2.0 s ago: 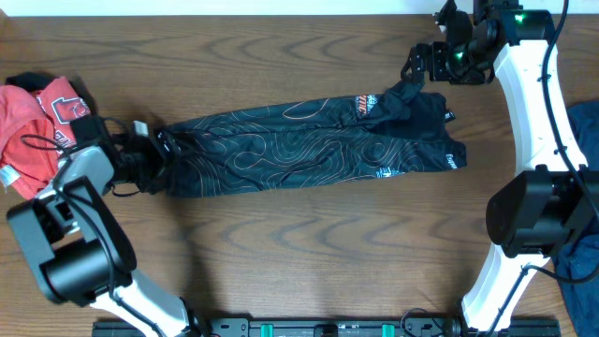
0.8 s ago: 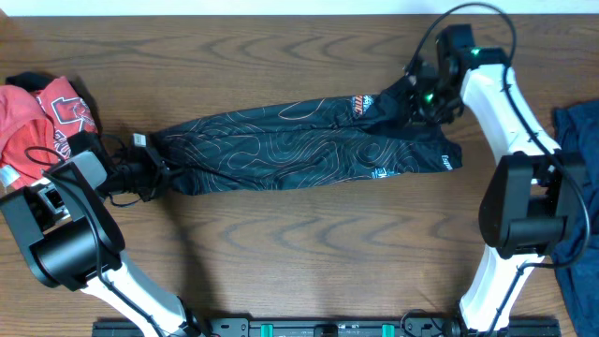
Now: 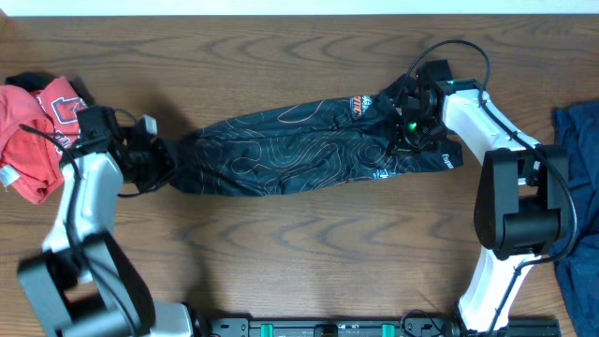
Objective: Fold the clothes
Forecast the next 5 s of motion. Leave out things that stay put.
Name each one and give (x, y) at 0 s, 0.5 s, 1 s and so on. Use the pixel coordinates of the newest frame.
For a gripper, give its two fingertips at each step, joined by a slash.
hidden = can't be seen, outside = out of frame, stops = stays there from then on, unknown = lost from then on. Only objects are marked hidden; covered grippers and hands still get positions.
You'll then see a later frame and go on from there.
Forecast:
dark patterned jersey: (328, 142) (337, 143) (344, 142) (349, 141) stops
robot's left gripper: (186, 163)/(187, 163) (222, 153)/(223, 153) (267, 144)/(268, 144) (303, 149)/(304, 149) (321, 158)/(328, 158) (314, 137)/(338, 134) (264, 139)/(280, 133) (264, 142)/(287, 136) (291, 140)/(314, 136) (303, 100)/(325, 93) (276, 110)/(296, 99)

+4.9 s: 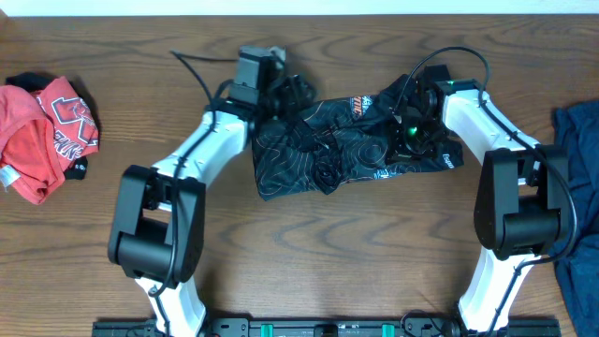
dark patterned jersey: (352, 140) (352, 140) (352, 140) (352, 140) (352, 140) (347, 140) (352, 140) (363, 139) (372, 139) (370, 140) (361, 138)
robot's left gripper: (289, 102)/(310, 92) (244, 139)/(267, 124) (244, 148)/(269, 134) (244, 154)/(269, 140) (244, 156)/(269, 141) (244, 156)/(269, 141) (244, 156)/(269, 142) (253, 154)/(269, 146) (258, 158)/(275, 153) (273, 152)/(286, 147) (274, 152)/(277, 151)
robot's right gripper: (388, 162)/(388, 162) (396, 143)/(424, 149) (438, 115)/(474, 130) (447, 119)/(479, 135) (435, 125)/(456, 137) (401, 124)/(416, 131) (395, 136)/(395, 136) (423, 138)/(423, 138) (427, 136)/(427, 136) (426, 134)/(426, 134) (408, 119)/(408, 119)

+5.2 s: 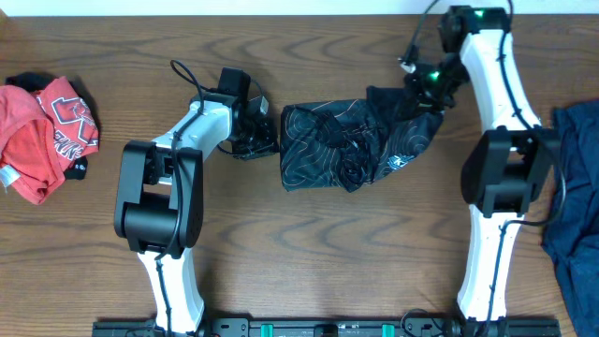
dark patterned jersey: (358, 137) (341, 143) (328, 148) (328, 148) (322, 148) (310, 151) (303, 153) stops
robot's left gripper: (274, 152)/(277, 152) (274, 152)/(277, 152) (273, 152)/(274, 152) (270, 153)/(271, 153) (249, 148)/(249, 148) (206, 153)/(207, 152) (204, 151)/(205, 150) (204, 152)/(206, 151) (200, 154)/(204, 151) (182, 159)/(187, 156) (182, 159)/(187, 156)
robot's right gripper: (399, 118)/(399, 118) (355, 134)/(355, 134) (340, 144)/(340, 144) (341, 135)/(341, 135) (337, 134)/(337, 134) (311, 139)/(311, 139) (289, 141)/(297, 137) (306, 144)/(329, 136) (338, 160)/(359, 153) (330, 160)/(334, 159) (312, 156)/(312, 156)

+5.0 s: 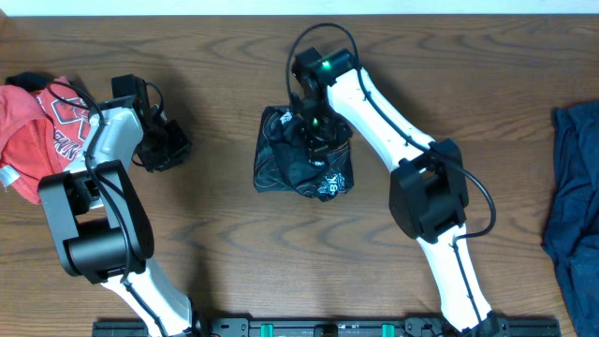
robot's left gripper: (182, 159)/(187, 156) (182, 159)/(187, 156) (183, 161)/(187, 158) (183, 161)/(187, 158) (183, 162)/(187, 158) (182, 161)/(186, 158) (174, 164)/(179, 160) (174, 164)/(179, 161) (178, 165)/(184, 160) (198, 162)/(215, 149) (246, 159)/(271, 147)
robot's right gripper: (314, 158)/(314, 158) (287, 151)/(287, 151) (265, 166)/(265, 166) (259, 174)/(259, 174) (251, 190)/(266, 174) (296, 135)/(315, 125) (287, 145)/(308, 135) (258, 139)/(278, 129) (248, 137)/(280, 121) (348, 69)/(390, 63) (353, 80)/(395, 74)

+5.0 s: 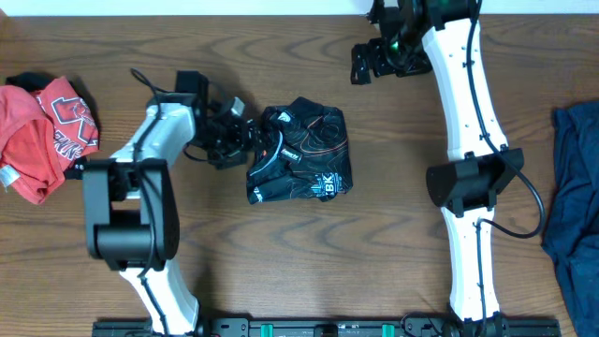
dark patterned jersey: (301, 154) (312, 153) (316, 153) (316, 153) (316, 152) (315, 151) (315, 150) (317, 150) (317, 153) (306, 158) (271, 150)
robot's left gripper: (248, 160)/(273, 148) (282, 161)/(294, 143) (283, 161)/(300, 138) (277, 161)/(294, 145) (275, 159)/(297, 147) (276, 158)/(302, 145) (283, 150)/(293, 147) (293, 147)/(294, 146) (293, 146)/(294, 146) (279, 157)/(280, 157) (258, 131)/(259, 131)
robot's right gripper: (353, 82)/(395, 74) (360, 71)/(404, 58) (360, 66)/(405, 51) (341, 88)/(384, 76) (341, 90)/(383, 79) (341, 91)/(383, 80) (341, 91)/(383, 81) (346, 90)/(377, 82) stops

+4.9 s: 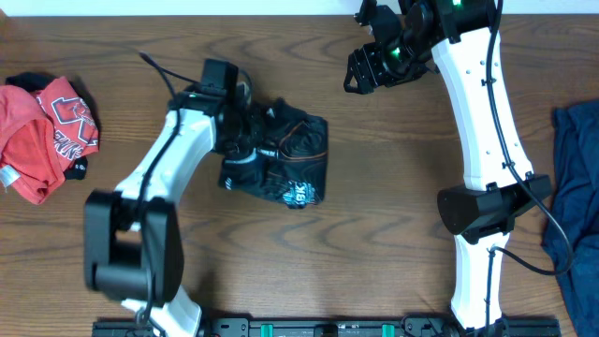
dark patterned jersey: (277, 155) (249, 126) (200, 81) (109, 85) (66, 105) (73, 30) (7, 89) (4, 51) (14, 66) (21, 75) (31, 82)
robot's left gripper: (258, 139)/(259, 139) (256, 103)/(257, 103) (200, 39)/(202, 39) (57, 58)/(58, 58) (38, 75)/(38, 74) outside outside outside outside outside (7, 64)/(7, 63)
robot's right gripper: (347, 87)/(376, 80) (346, 85)/(375, 78) (347, 87)/(375, 80) (347, 90)/(374, 83) (328, 100)/(354, 91) (325, 102)/(351, 92) (317, 104)/(342, 96) (305, 111)/(330, 102) stops

